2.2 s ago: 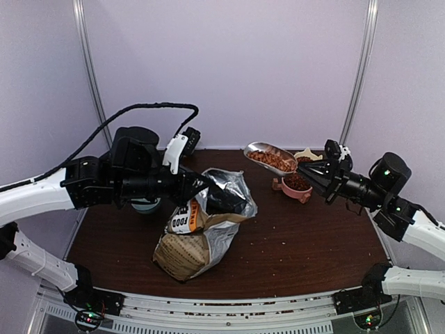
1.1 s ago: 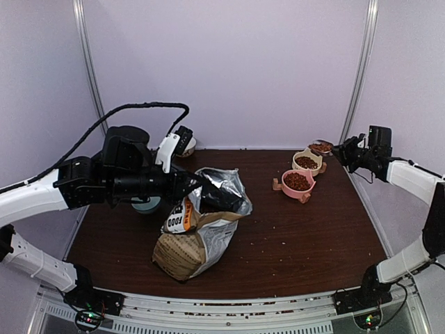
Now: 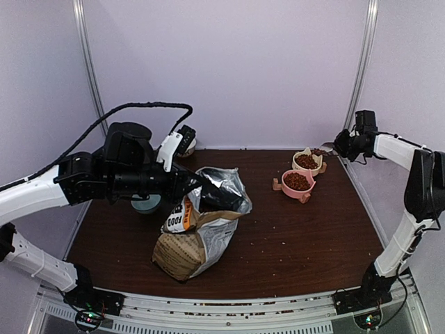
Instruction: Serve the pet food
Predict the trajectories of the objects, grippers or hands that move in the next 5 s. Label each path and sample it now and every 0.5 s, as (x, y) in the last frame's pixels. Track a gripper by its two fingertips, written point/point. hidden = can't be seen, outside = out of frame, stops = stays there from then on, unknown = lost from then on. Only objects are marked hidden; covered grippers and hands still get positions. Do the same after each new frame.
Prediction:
pet food bag: (202, 223) (202, 223) (203, 224) (212, 229) (227, 236) (230, 238) stops
metal scoop: (325, 150) (327, 150) (331, 126) (320, 172) (311, 209) (316, 220) (326, 223) (334, 226) (333, 225) hidden hidden
robot's left gripper: (202, 180)/(202, 180) (203, 180)/(203, 180) (203, 181)/(203, 181) (219, 188)/(219, 188) (228, 190)/(229, 190) (231, 177)/(234, 182) (199, 146)/(216, 165) (178, 147)/(193, 165) (182, 201)/(184, 228) (183, 218)/(186, 243) (191, 222)/(193, 238)
robot's right gripper: (335, 147)/(336, 148) (333, 148)/(334, 148) (334, 128)/(335, 129) (329, 180)/(330, 181) (320, 218)/(320, 219) (318, 218)/(328, 230) (339, 207)/(359, 220) (331, 198)/(349, 207) (321, 212)/(320, 199) (286, 229)/(289, 207) (272, 235)/(275, 220)

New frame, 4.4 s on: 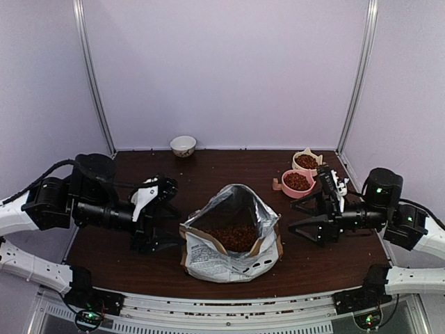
pet food bag: (231, 237) (231, 238) (232, 240) (224, 230) (223, 227) (220, 228) (218, 228) (217, 239) (216, 242) (215, 245) (215, 246)
robot's left gripper: (182, 217)/(185, 243) (191, 222)/(193, 238) (195, 233)/(195, 233) (186, 207)/(186, 207) (182, 203)/(182, 203) (180, 201)/(180, 201) (162, 189)/(162, 189) (166, 206)/(166, 206) (169, 174)/(172, 191) (213, 177)/(218, 199) (233, 183)/(238, 204)
robot's right gripper: (289, 228)/(290, 206) (273, 235)/(275, 219) (271, 235)/(271, 234) (290, 205)/(289, 194) (265, 210)/(270, 188) (255, 208)/(255, 201) (269, 186)/(269, 186) (263, 199)/(263, 199) (271, 217)/(271, 203) (275, 213)/(274, 199) (269, 214)/(268, 208)

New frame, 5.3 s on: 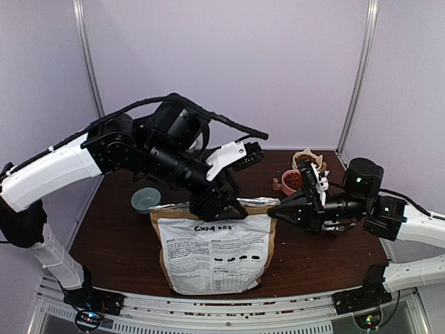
pet food bag: (215, 246) (215, 246) (215, 246) (215, 246) (215, 246) (216, 246) (217, 246) (218, 246) (219, 246) (222, 245) (224, 244)
robot's left gripper: (240, 196)/(246, 217) (241, 205)/(245, 221) (244, 216)/(244, 216) (244, 216)/(244, 216) (254, 209)/(257, 219) (262, 215)/(262, 216) (255, 212)/(256, 216) (244, 211)/(245, 213) (232, 214)/(232, 214) (220, 207)/(222, 218) (203, 207)/(203, 208)

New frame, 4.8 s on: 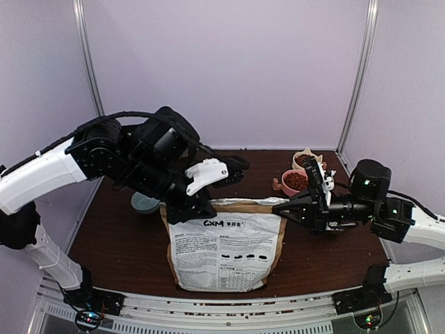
robot's left gripper: (212, 206)/(214, 215) (192, 197)/(195, 209) (186, 203)/(186, 204) (194, 195)/(199, 214) (256, 203)/(260, 222) (259, 215)/(259, 215) (259, 215)/(259, 216) (268, 210)/(270, 219) (273, 218)/(273, 218) stops
robot's right gripper: (274, 207)/(274, 207) (274, 207)/(274, 207) (274, 209)/(275, 203) (274, 207)/(274, 207) (277, 208)/(277, 208) (280, 209)/(280, 206) (278, 209)/(279, 207) (278, 209)/(278, 209) (278, 210)/(278, 210) (286, 211)/(286, 205) (282, 212)/(282, 212)

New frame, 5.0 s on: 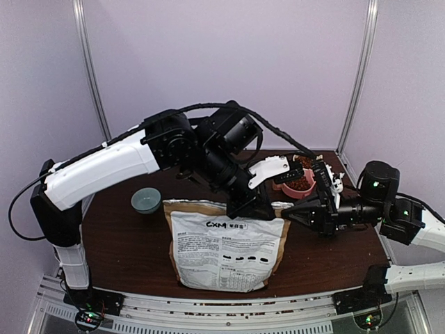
pet food bag: (227, 244) (227, 244) (227, 244) (227, 244) (227, 244) (227, 244) (227, 244) (227, 244) (231, 244) (234, 244) (235, 242)
robot's left gripper: (273, 217)/(273, 220) (263, 199)/(267, 218) (235, 166)/(245, 191) (238, 167)/(248, 188) (244, 195)/(251, 216) (245, 215)/(245, 215) (244, 216)/(245, 216) (254, 205)/(257, 215) (264, 212)/(265, 213) (254, 213)/(254, 213) (242, 208)/(243, 211)
robot's right gripper: (282, 212)/(282, 212) (281, 218)/(284, 194) (287, 205)/(295, 188) (275, 218)/(277, 202) (273, 214)/(273, 214) (273, 213)/(273, 213) (265, 216)/(266, 210) (268, 212)/(268, 212) (271, 212)/(271, 212) (274, 211)/(274, 211) (276, 209)/(276, 209)

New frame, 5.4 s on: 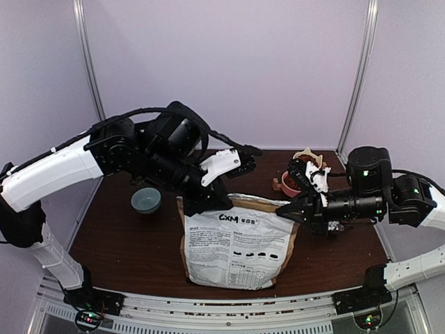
robot's left gripper: (229, 202)/(230, 206) (216, 198)/(217, 198) (208, 193)/(209, 195) (199, 189)/(200, 193) (184, 168)/(191, 190) (228, 171)/(234, 194) (265, 190)/(270, 207) (268, 201)/(271, 213) (271, 211)/(272, 224) (268, 214)/(269, 214) (264, 218)/(264, 218)
robot's right gripper: (278, 209)/(278, 209) (278, 208)/(278, 208) (279, 208)/(279, 208) (279, 208)/(279, 208) (278, 214)/(285, 195) (294, 215)/(298, 200) (291, 215)/(292, 211) (289, 214)/(289, 214) (291, 210)/(291, 210) (290, 213)/(290, 212) (276, 217)/(278, 210)

